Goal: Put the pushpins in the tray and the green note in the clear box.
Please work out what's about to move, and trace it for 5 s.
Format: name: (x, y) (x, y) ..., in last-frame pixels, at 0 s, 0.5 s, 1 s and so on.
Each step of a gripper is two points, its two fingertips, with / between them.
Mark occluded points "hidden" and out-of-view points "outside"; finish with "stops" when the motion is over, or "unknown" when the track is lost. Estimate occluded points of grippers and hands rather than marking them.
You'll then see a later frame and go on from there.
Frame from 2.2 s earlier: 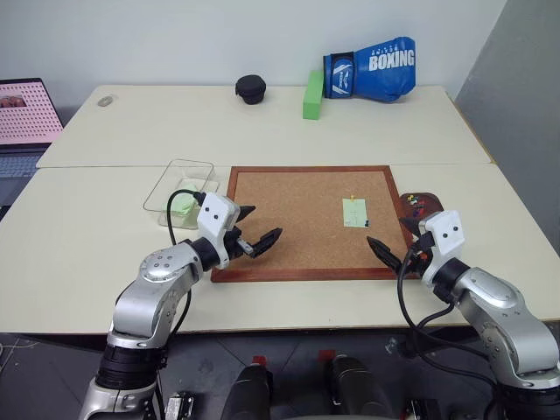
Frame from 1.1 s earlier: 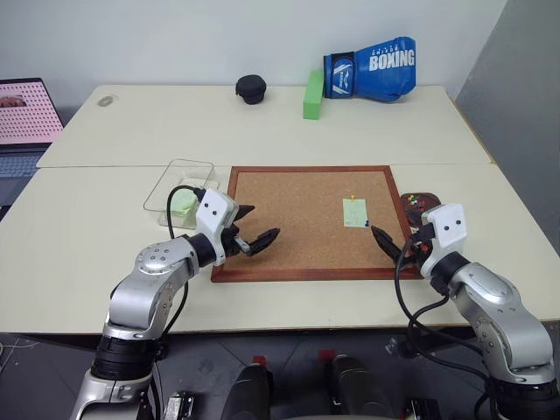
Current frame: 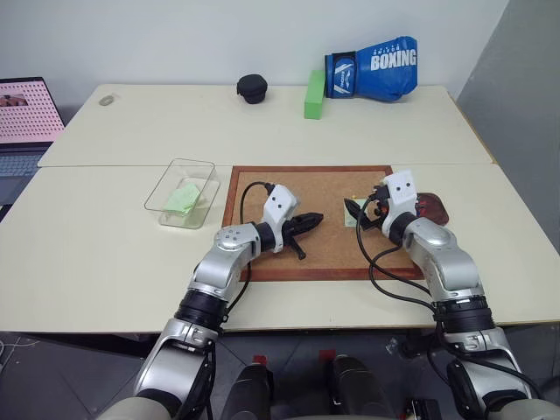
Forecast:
yellow pushpin: (353, 198) (353, 198) (353, 198) hidden hidden hidden hidden (422, 202) hidden (423, 202) (423, 202)
left gripper: (321, 214)/(324, 216) (322, 223)/(325, 225) (323, 226)/(325, 228) (323, 225)/(325, 227) (323, 225)/(325, 227) stops
right gripper: (344, 199)/(374, 187) (340, 198)/(367, 187) (340, 197)/(358, 188) (348, 190)/(352, 188) (359, 174)/(361, 172) (394, 178)/(397, 177) (418, 198)/(428, 194) (400, 207)/(428, 196) (363, 223)/(389, 208) (352, 225)/(371, 213) (359, 224)/(369, 218)

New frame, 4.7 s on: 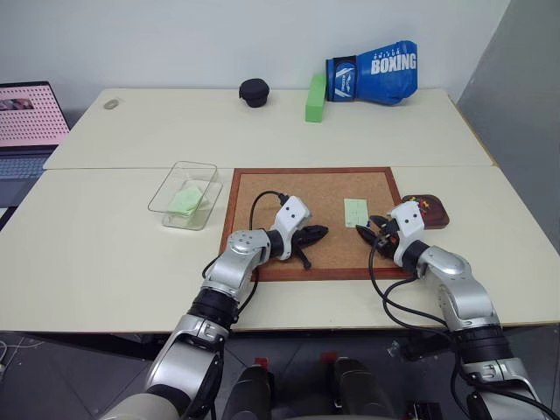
blue pushpin: (367, 223) (368, 223) hidden hidden hidden hidden hidden hidden hidden (418, 210) (418, 210)
right gripper: (355, 226)/(369, 217) (362, 223)/(368, 219) (369, 211)/(372, 208) (395, 201)/(398, 199) (415, 203)/(418, 202) (415, 208)/(441, 192) (414, 208)/(448, 188) (421, 203)/(455, 191) (351, 211)/(378, 193) (332, 225)/(352, 208) (335, 216)/(348, 206)

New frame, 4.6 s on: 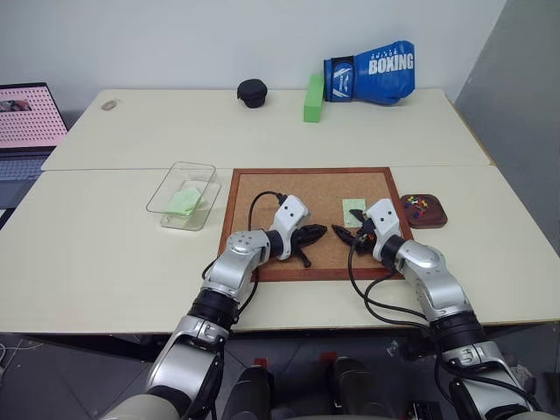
left gripper: (326, 227)/(327, 229) (325, 227)/(327, 229) (325, 227)/(326, 229) (325, 227)/(326, 229) (325, 227)/(326, 229) (325, 227)/(326, 229) (326, 227)/(327, 228) (325, 202)/(337, 217) (324, 194)/(341, 216) (338, 198)/(353, 220) (346, 202)/(360, 228)
right gripper: (332, 225)/(349, 210) (337, 213)/(348, 204) (342, 202)/(346, 198) (365, 192)/(367, 190) (394, 194)/(401, 189) (419, 205)/(433, 196) (379, 201)/(409, 186) (358, 206)/(382, 190) (357, 220)/(381, 203) (361, 220)/(388, 204) (365, 220)/(394, 205)

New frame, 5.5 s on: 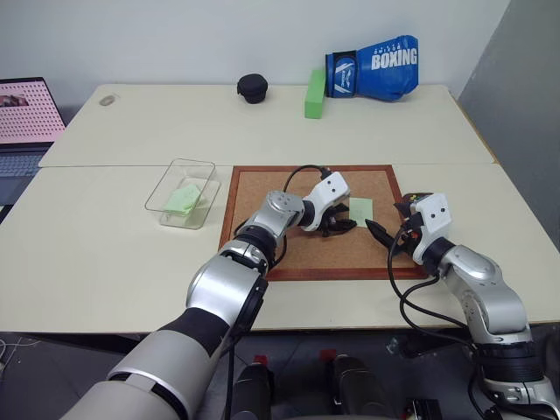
green note: (361, 213) (364, 213) (363, 213) (360, 213) (356, 212) (352, 211) (349, 213) (348, 215) (348, 215) (346, 216) (343, 217)
left gripper: (349, 208)/(357, 223) (351, 213)/(354, 218) (349, 204)/(351, 206) (343, 201)/(345, 203) (336, 207)/(337, 209) (330, 202)/(331, 204) (321, 198)/(328, 210) (312, 196)/(328, 221) (316, 200)/(330, 226) (314, 198)/(329, 224) (312, 196)/(328, 222)
right gripper: (365, 220)/(394, 204) (366, 219)/(395, 203) (369, 214)/(397, 199) (361, 209)/(386, 194) (347, 206)/(366, 192) (353, 204)/(359, 199) (361, 201)/(364, 199) (364, 201)/(369, 197) (350, 209)/(361, 199) (351, 208)/(357, 202) (352, 207)/(353, 206)

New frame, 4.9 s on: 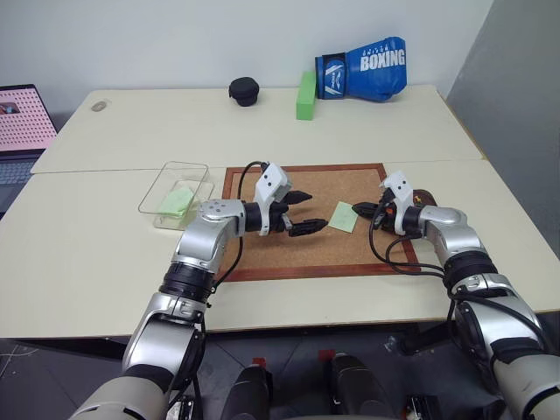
green note: (344, 217) (341, 211) (339, 204) (335, 204) (329, 209) (326, 209) (323, 207) (288, 176) (178, 162) (168, 180) (175, 194)
left gripper: (312, 197)/(328, 222) (311, 195)/(326, 216) (310, 193)/(324, 209) (319, 199)/(334, 210) (327, 206)/(332, 209) (326, 206)/(329, 207) (321, 204)/(323, 206) (285, 174)/(287, 177) (174, 160)/(178, 161) (154, 169)/(170, 169) (144, 172)/(180, 171)
right gripper: (352, 207)/(353, 206) (351, 200)/(353, 198) (351, 191)/(353, 189) (346, 189)/(348, 186) (340, 193)/(343, 192) (338, 194)/(340, 192) (339, 203)/(347, 192) (341, 196)/(357, 178) (306, 199)/(324, 173) (293, 210)/(309, 181) (295, 209)/(312, 180)

